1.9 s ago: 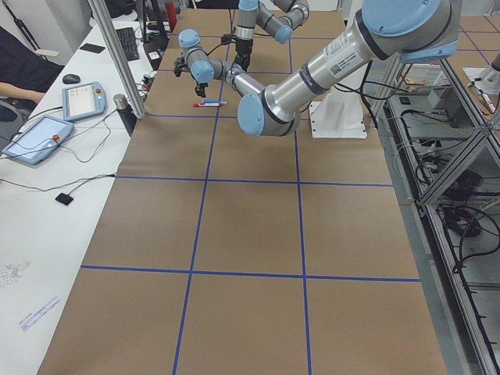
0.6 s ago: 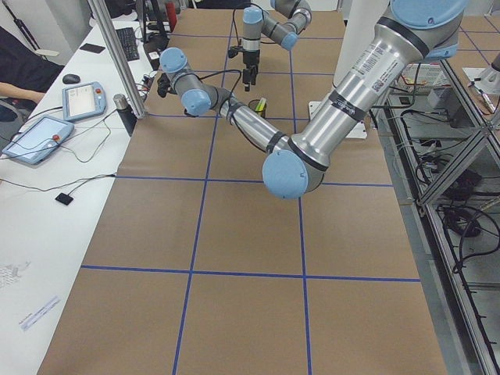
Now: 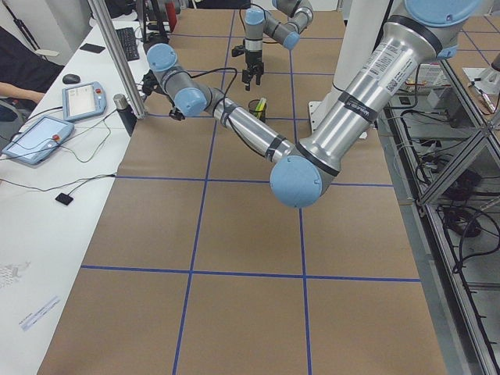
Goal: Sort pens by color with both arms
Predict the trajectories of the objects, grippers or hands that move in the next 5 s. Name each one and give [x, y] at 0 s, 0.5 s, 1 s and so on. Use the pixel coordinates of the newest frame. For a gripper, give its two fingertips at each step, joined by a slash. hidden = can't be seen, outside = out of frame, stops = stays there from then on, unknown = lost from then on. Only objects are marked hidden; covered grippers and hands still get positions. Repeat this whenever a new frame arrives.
robot's left gripper: [183, 118]/[188, 105] [179, 129]/[186, 116] [179, 132]/[186, 119] stops
robot's right gripper: [248, 91]/[257, 86] [248, 93]/[258, 90] [248, 94]/[259, 93] [250, 97]/[261, 96] [253, 97]/[263, 97] [254, 99]/[264, 98] [257, 100]/[265, 100] stops

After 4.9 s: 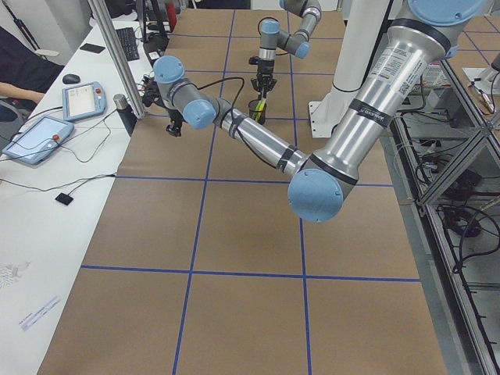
green highlighter pen: [259, 109] [260, 108] [260, 105] [256, 99] [253, 93] [245, 88] [232, 82] [218, 77] hidden hidden hidden
robot's left gripper: [179, 135]/[186, 122] [179, 136]/[186, 123] [180, 138]/[186, 125] [181, 138]/[187, 126] [184, 139]/[190, 127] [188, 140]/[194, 128] [191, 140]/[197, 129] [195, 139]/[202, 128] [198, 140]/[205, 129] [201, 143]/[207, 131] [203, 143]/[210, 131]
robot's right gripper: [259, 101]/[263, 100] [260, 100]/[263, 100] [259, 100]/[262, 100] [255, 95]/[258, 95] [252, 86]/[255, 86] [248, 73]/[251, 73] [238, 62]/[241, 63] [219, 66]/[222, 67] [205, 78]/[209, 78] [199, 86]/[202, 86] [200, 90]/[203, 91]

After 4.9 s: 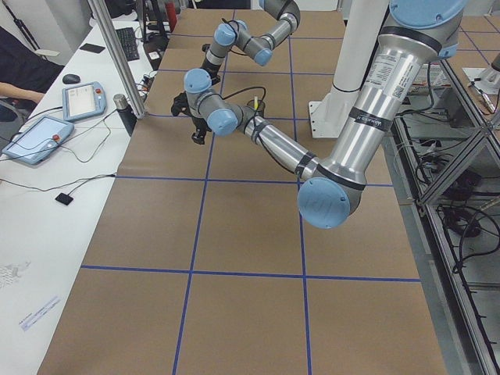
robot's left gripper: [202, 143]/[209, 131] [203, 143]/[210, 131] [203, 143]/[210, 131] [204, 142]/[211, 130] [212, 134]/[218, 122] [223, 120]/[226, 108] [240, 105]/[238, 93] [258, 95]/[251, 85] [269, 100]/[259, 93] [267, 102]/[255, 98] [257, 103]/[245, 100]
robot's right gripper: [199, 89]/[202, 90] [201, 93]/[205, 94] [202, 93]/[205, 94] [201, 91]/[212, 93] [211, 84]/[220, 83] [220, 73]/[227, 70] [222, 66]/[226, 60] [223, 63]/[226, 56] [221, 57]/[223, 49] stops

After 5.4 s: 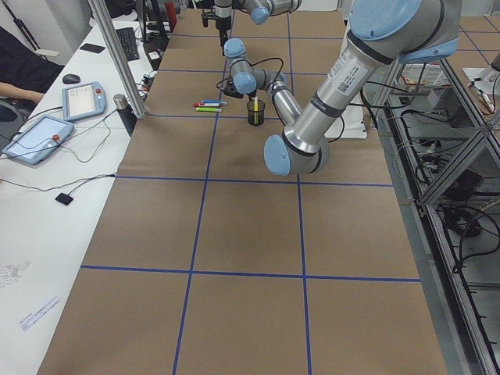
robot's left gripper: [249, 99]/[237, 96] [249, 96]/[237, 94] [254, 96]/[243, 95] [260, 97]/[248, 96] [262, 99]/[251, 98] [262, 98]/[251, 97] [260, 98]/[252, 97] [259, 98]/[252, 97] [258, 99]/[252, 98] [257, 98]/[253, 97] [258, 92]/[255, 91]

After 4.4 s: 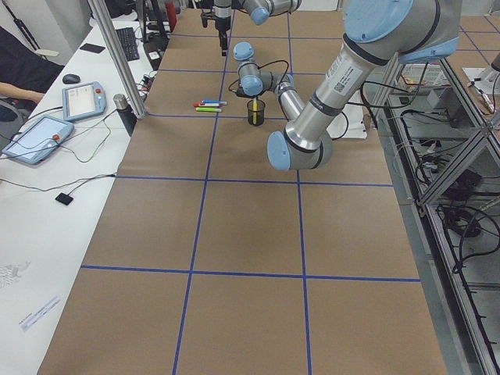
yellow highlighter pen: [255, 109] [255, 101] [255, 92] [247, 84] [229, 78] [213, 89] [196, 99] [192, 106] [195, 109] [200, 112] [205, 114]
robot's left gripper: [257, 98]/[253, 97] [257, 93]/[254, 92] [259, 81]/[256, 81] [254, 70]/[251, 69] [238, 68]/[236, 66] [223, 79]/[221, 76] [205, 98]/[205, 95] [199, 106]/[199, 104] [208, 109]/[209, 107] [215, 110]/[215, 108] [214, 110]/[216, 107]

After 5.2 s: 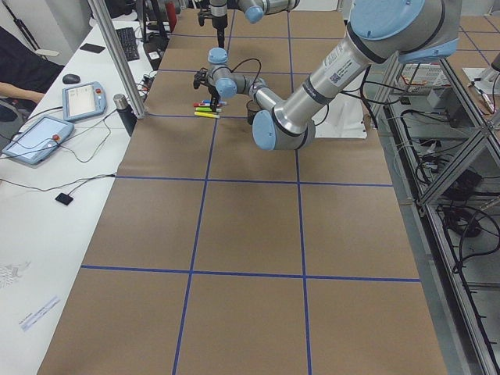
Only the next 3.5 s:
robot's left gripper: [214, 111]/[216, 105] [207, 118]/[211, 109] [197, 135]/[202, 125] [185, 168]/[192, 155] [187, 203]/[194, 187] [191, 234]/[198, 217] [197, 251]/[204, 233] [197, 254]/[204, 234]
robot's right gripper: [222, 53]/[222, 44] [216, 47]/[216, 39] [208, 35]/[208, 27] [207, 23]/[208, 17] [212, 17]/[212, 11] [223, 15]/[222, 9] stops

